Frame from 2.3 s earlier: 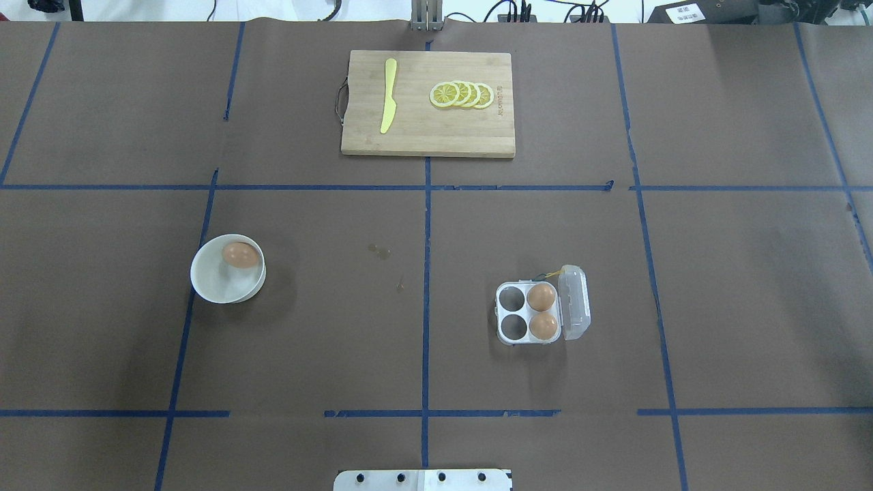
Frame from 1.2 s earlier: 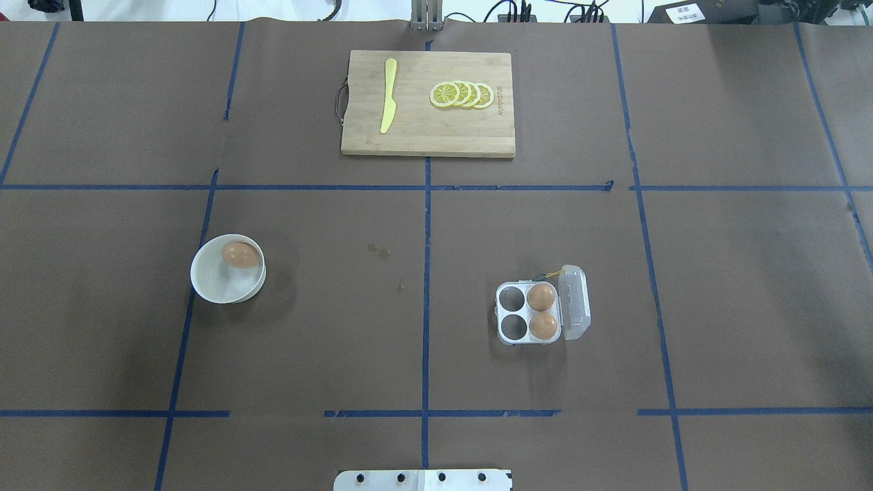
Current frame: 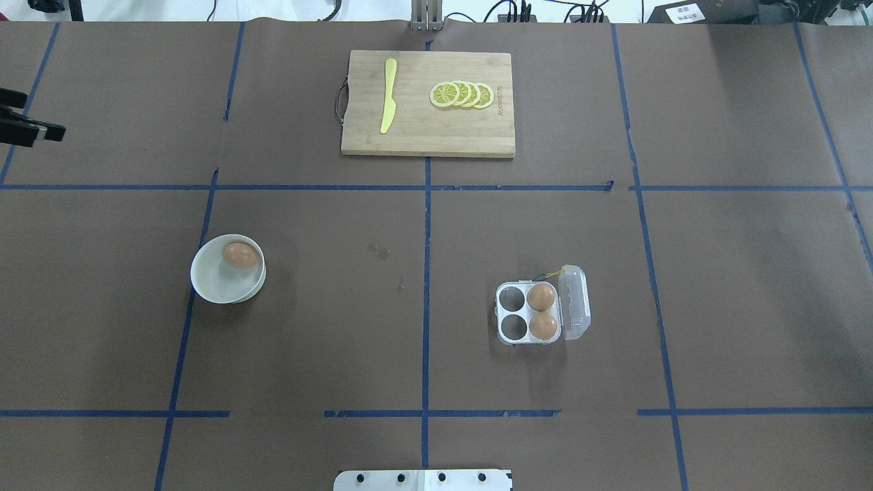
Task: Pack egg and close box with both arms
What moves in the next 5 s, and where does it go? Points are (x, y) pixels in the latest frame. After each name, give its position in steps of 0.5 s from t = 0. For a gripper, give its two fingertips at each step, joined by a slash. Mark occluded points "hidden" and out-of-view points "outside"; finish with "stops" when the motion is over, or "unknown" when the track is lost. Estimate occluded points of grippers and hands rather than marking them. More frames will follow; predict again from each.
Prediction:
robot's left gripper: (33, 104)/(68, 134) (133, 159)/(178, 174) (188, 223)/(229, 230) (204, 250)/(241, 256) (210, 260)/(247, 268) (212, 262)/(249, 269) (217, 261)/(253, 268) (217, 259)/(256, 267) (220, 258)/(260, 266) stops

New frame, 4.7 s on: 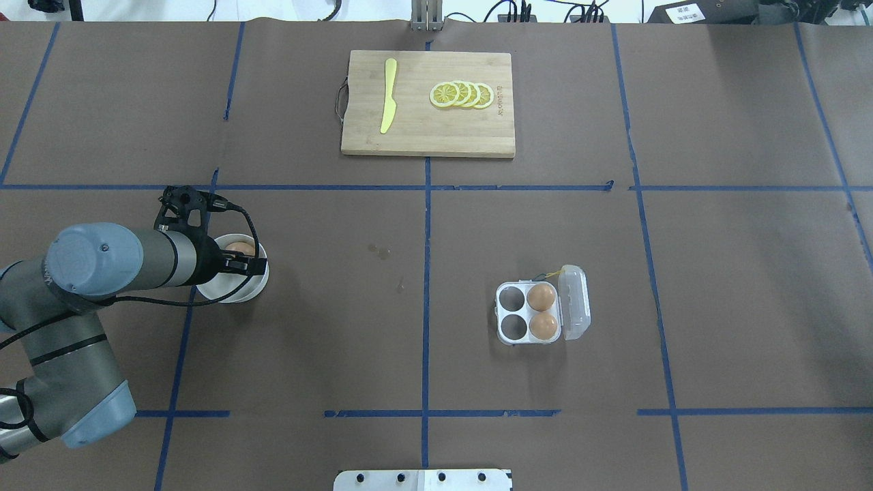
brown egg: (240, 255) (241, 254) (238, 252) (234, 250) (239, 245) (268, 233) (345, 221) (419, 263) (467, 283) (502, 297) (519, 306)
robot's left gripper: (223, 255)/(262, 263) (225, 255)/(262, 262) (230, 254)/(261, 261) (224, 249)/(255, 258) (224, 246)/(255, 256) (254, 235)/(283, 243) (333, 228)/(359, 227) (408, 274)/(433, 268) (457, 288)/(481, 280) (504, 310)/(530, 301) (513, 319)/(539, 309)

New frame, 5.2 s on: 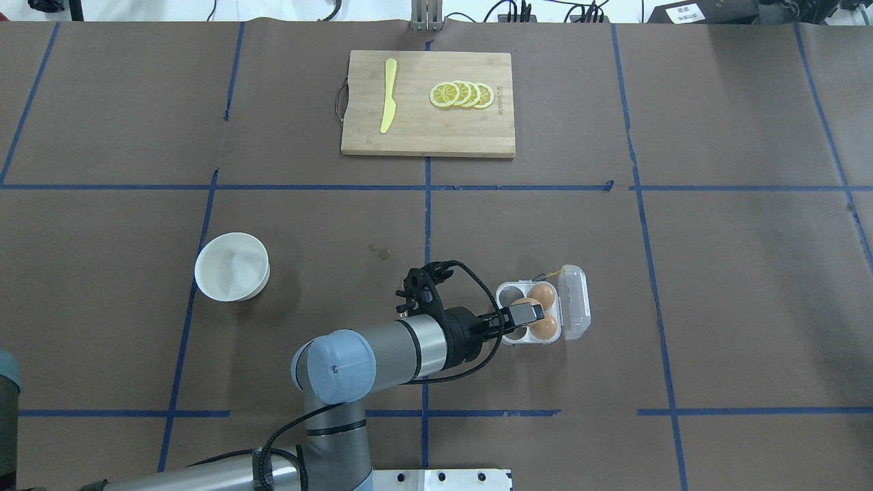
robot's left gripper: (515, 321)/(541, 312) (516, 324)/(543, 314) (516, 327)/(545, 317) (516, 328)/(544, 318) (513, 325)/(546, 315) (444, 305)/(488, 299) (330, 217)/(379, 220) (145, 132)/(191, 162) outside outside outside
robot's right gripper: outside outside outside outside outside outside outside outside outside outside (777, 221)/(832, 219)

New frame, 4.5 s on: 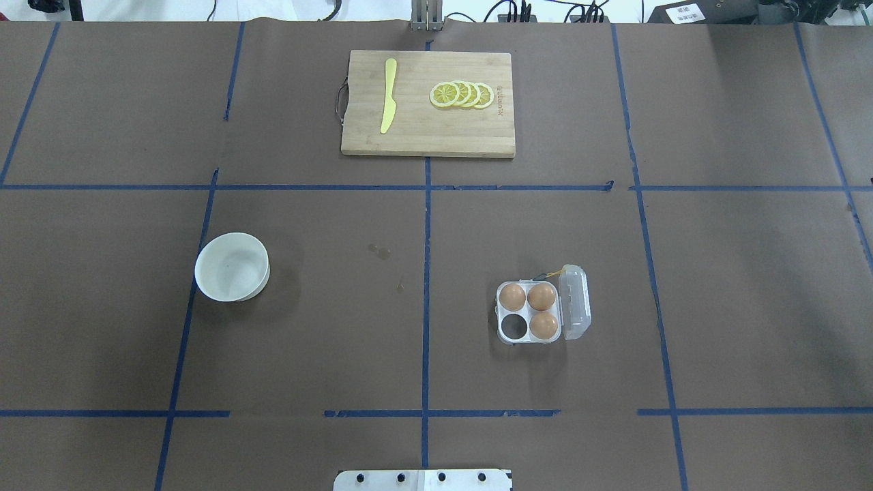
robot's right gripper: (870, 188)/outside (772, 224)/(826, 221) (666, 268)/(719, 268) (565, 272)/(616, 276) (535, 269)/(586, 273) (549, 257)/(603, 263) (623, 215)/(680, 214) (792, 206)/(849, 190) outside outside outside

